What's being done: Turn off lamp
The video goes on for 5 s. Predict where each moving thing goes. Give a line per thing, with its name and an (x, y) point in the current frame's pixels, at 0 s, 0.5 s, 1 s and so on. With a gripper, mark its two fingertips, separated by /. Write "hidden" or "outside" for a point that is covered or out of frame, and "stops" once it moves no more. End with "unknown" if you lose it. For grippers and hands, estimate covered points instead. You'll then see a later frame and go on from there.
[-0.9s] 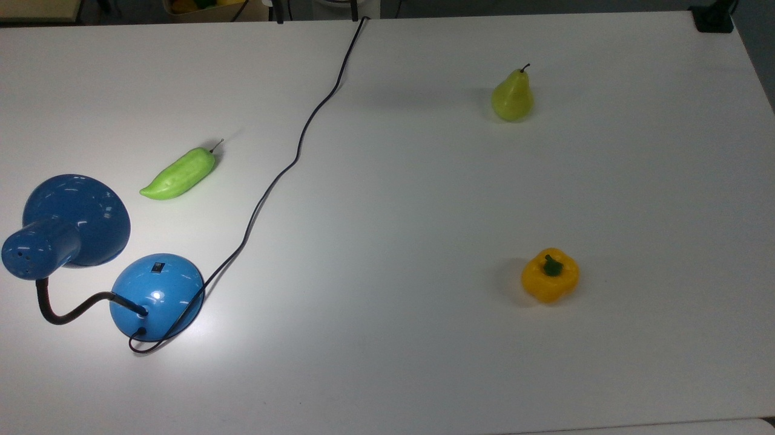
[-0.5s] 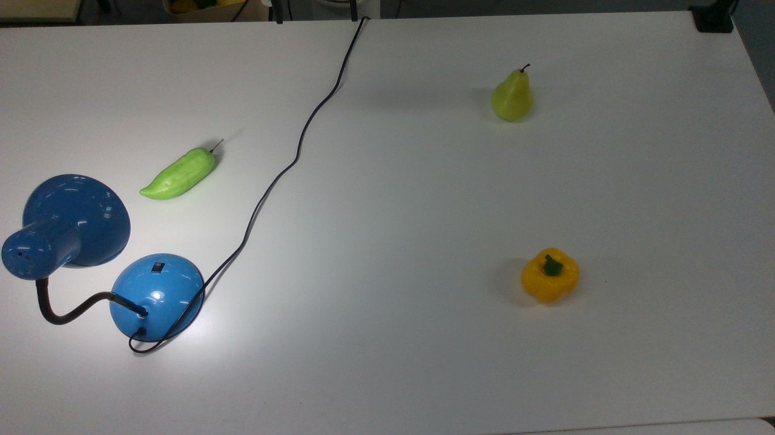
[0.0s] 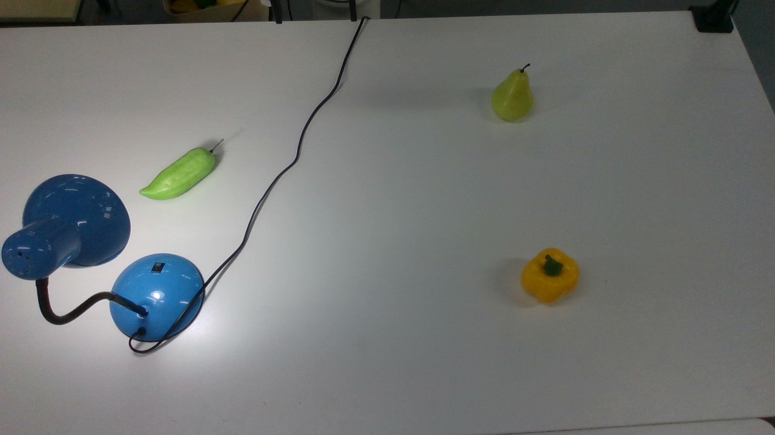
black two-finger gripper: (279, 23)/(354, 19) (277, 22)/(352, 19) (281, 25)/(356, 22) (289, 29)/(350, 26) (307, 35)/(327, 34) (295, 49)/(300, 48) (252, 91)/(257, 91) (200, 148)/(206, 149) (164, 197)/(170, 198) (146, 229)/(152, 230) (140, 249)/(146, 250)

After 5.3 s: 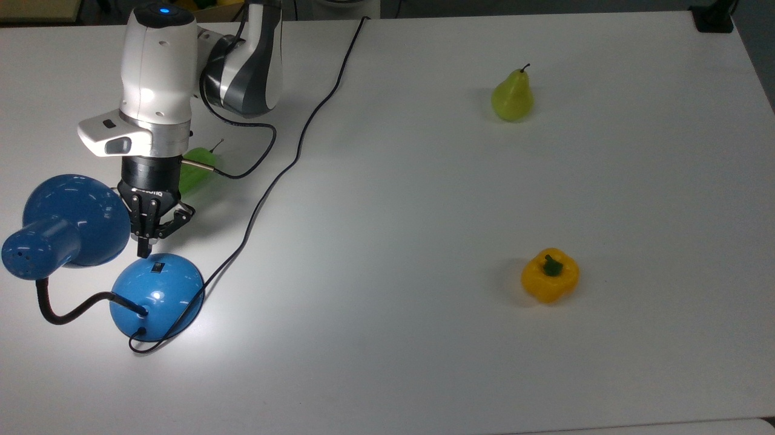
black two-finger gripper: (140, 256)/(147, 257) (140, 265)/(147, 267) (145, 269)/(151, 270) (149, 270)/(155, 271) (153, 264)/(159, 265) (155, 226)/(166, 228) (151, 151)/(194, 156) outside outside outside outside

